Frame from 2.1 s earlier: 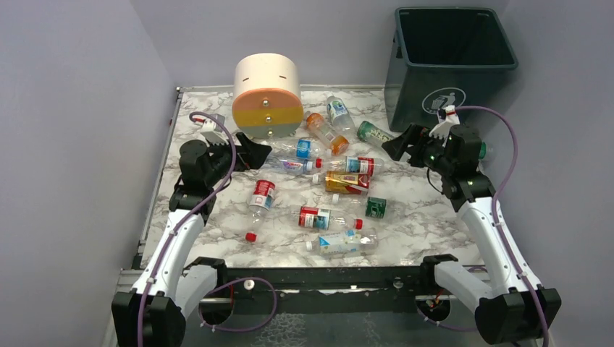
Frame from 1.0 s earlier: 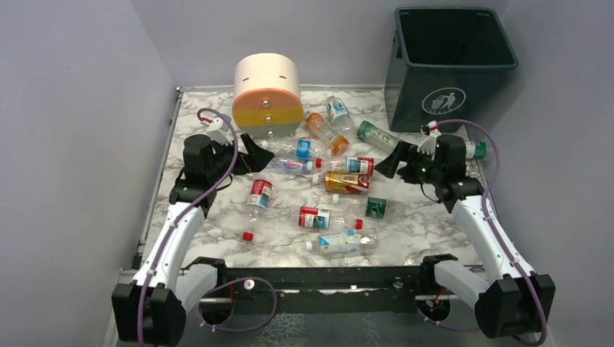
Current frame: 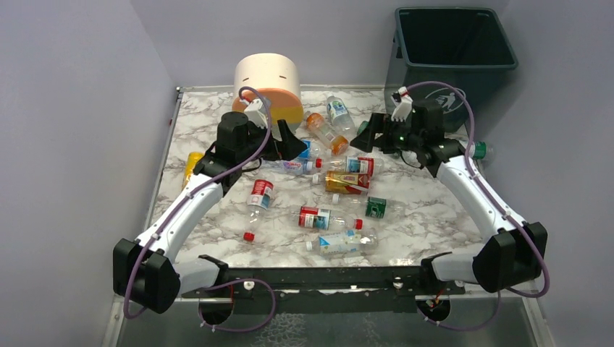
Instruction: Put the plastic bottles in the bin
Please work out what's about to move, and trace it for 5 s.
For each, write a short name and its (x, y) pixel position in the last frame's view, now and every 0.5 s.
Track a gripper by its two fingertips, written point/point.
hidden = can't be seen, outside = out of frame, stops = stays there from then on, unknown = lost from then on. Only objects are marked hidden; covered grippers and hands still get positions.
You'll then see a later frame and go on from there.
clear bottle with dark green label: (369, 206) (369, 206) (369, 206) (369, 206) (369, 206) (369, 206) (368, 208) (367, 213) (361, 191) (366, 130) (397, 55)
left gripper: (307, 147)/(281, 120) (298, 151)/(281, 126) (289, 157)/(274, 131) (289, 159)/(275, 133) (290, 162)/(275, 135) (290, 163)/(275, 136) stops
right gripper: (350, 143)/(369, 152) (345, 169)/(363, 175) (345, 185)/(361, 190) (349, 196)/(366, 197) (353, 207)/(371, 204) (351, 211)/(369, 204) (350, 212)/(367, 204) (349, 215)/(367, 206) (343, 191)/(361, 185) (347, 125)/(366, 129) (386, 46)/(403, 58)

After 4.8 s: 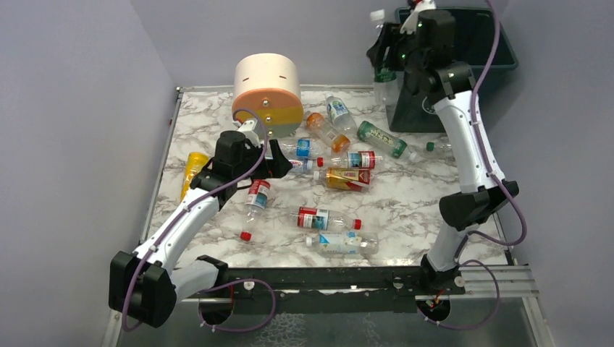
clear bottle with dark green label: (384, 61) (424, 41) (446, 31) hidden hidden hidden hidden hidden hidden hidden hidden
clear bottle with red label and cap: (323, 220) (323, 220) (323, 220) (323, 220) (323, 220) (323, 220) (323, 220) (323, 220) (323, 219) (318, 203) (330, 154)
right gripper: (369, 56)/(388, 66) (420, 27)/(435, 42) (449, 11)/(462, 32) (441, 18)/(456, 40) (420, 42)/(438, 63) (366, 125)/(386, 137) (325, 178)/(344, 197) (305, 200)/(326, 226) (300, 209)/(323, 232) (299, 197)/(319, 220) (316, 151)/(333, 175)

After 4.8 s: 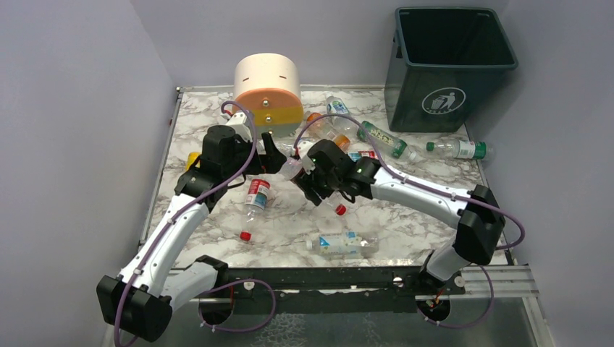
clear bottle with red label and cap: (312, 185) (369, 87) hidden hidden hidden hidden hidden hidden hidden hidden hidden
bottle with gold and red label: (344, 179) (344, 179) (344, 179) (344, 179) (344, 179) (344, 179) (344, 179) (344, 179) (343, 181) (338, 187) (331, 190)
left gripper: (287, 159)/(267, 132) (286, 160)/(265, 133) (286, 161)/(265, 134) (286, 163)/(266, 135) (287, 165)/(267, 137) (288, 167)/(269, 138) (290, 168)/(271, 139) (293, 169)/(272, 140) (293, 172)/(272, 143) stops
right gripper: (298, 179)/(317, 204) (354, 92)/(369, 114) (385, 52)/(398, 72) (398, 42)/(411, 63) (412, 31)/(425, 53) (386, 76)/(402, 91) (353, 140)/(370, 148) (347, 160)/(364, 164) (339, 175)/(357, 175) (332, 194)/(353, 188) (324, 204)/(344, 196)

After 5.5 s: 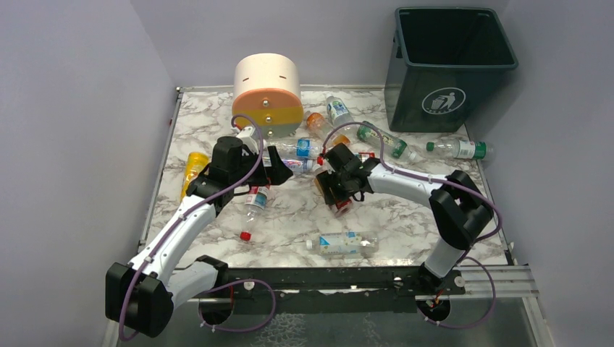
bottle with gold and red label: (332, 189) (334, 175) (344, 125) (387, 65) (422, 23) hidden hidden hidden hidden hidden hidden
left gripper: (293, 173)/(272, 146) (294, 173)/(273, 146) (295, 175)/(274, 147) (295, 179)/(274, 150) (296, 181)/(274, 152) (297, 180)/(275, 151) (297, 178)/(275, 150) (308, 187)/(291, 155) (336, 210)/(330, 175) (357, 231)/(361, 194) (350, 244)/(362, 210)
right gripper: (326, 202)/(344, 196) (328, 192)/(347, 185) (338, 148)/(357, 142) (377, 83)/(396, 87) (409, 36)/(427, 48) (408, 36)/(425, 51) (407, 35)/(423, 53) (403, 74)/(422, 91) (397, 100)/(416, 115) (392, 124)/(411, 138) (389, 138)/(409, 151)

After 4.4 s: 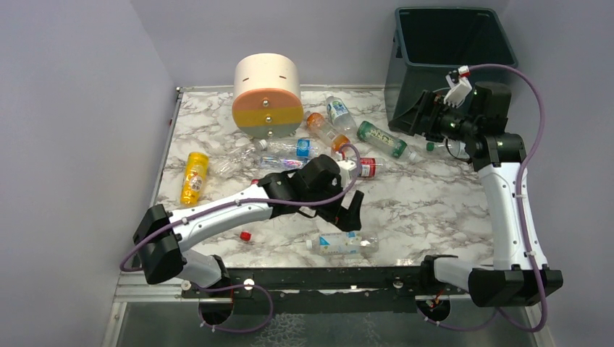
clear bottle with light blue label: (343, 243) (343, 240) (343, 237) (343, 237) (345, 238) (345, 236) (336, 217) stops
left gripper: (359, 229)/(361, 191) (351, 241)/(362, 207) (344, 254)/(363, 224) (349, 253)/(370, 226) (361, 245)/(380, 217) (368, 231)/(385, 203) (356, 206)/(365, 181) (358, 197)/(359, 173) (353, 195)/(348, 166) (346, 190)/(338, 158) (336, 192)/(326, 158)
right gripper: (392, 122)/(412, 135) (390, 135)/(409, 148) (387, 149)/(407, 161) (388, 156)/(408, 169) (390, 159)/(410, 172) (393, 161)/(412, 175) (393, 162)/(411, 177) (392, 167)/(410, 180) (385, 179)/(406, 191) (379, 191)/(402, 201) (365, 197)/(387, 206)

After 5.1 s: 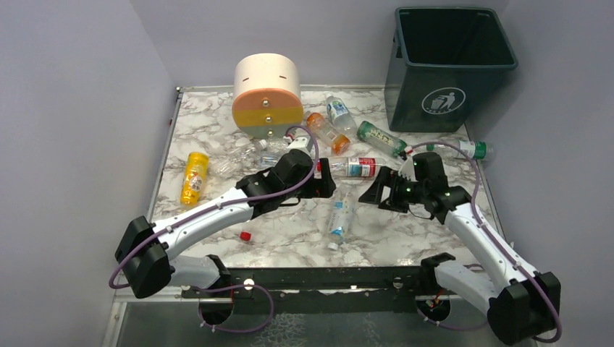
clear bottle with light blue label: (341, 217) (341, 217) (340, 217) (340, 216) (342, 202) (354, 143) (394, 71) (429, 36) (439, 22) (453, 20) hidden
left gripper: (335, 192)/(325, 158) (326, 196)/(317, 162) (324, 198)/(314, 165) (321, 199)/(312, 168) (321, 198)/(311, 167) (321, 198)/(310, 167) (321, 201)/(309, 171) (318, 206)/(306, 175) (313, 211)/(301, 180) stops
right gripper: (359, 199)/(381, 208) (342, 208)/(366, 215) (335, 210)/(358, 215) (329, 210)/(352, 213) (332, 195)/(354, 199) (344, 137)/(364, 147) (387, 67)/(408, 84) (427, 27)/(444, 47) (438, 12)/(454, 34) (452, 11)/(464, 34) (441, 18)/(458, 42)

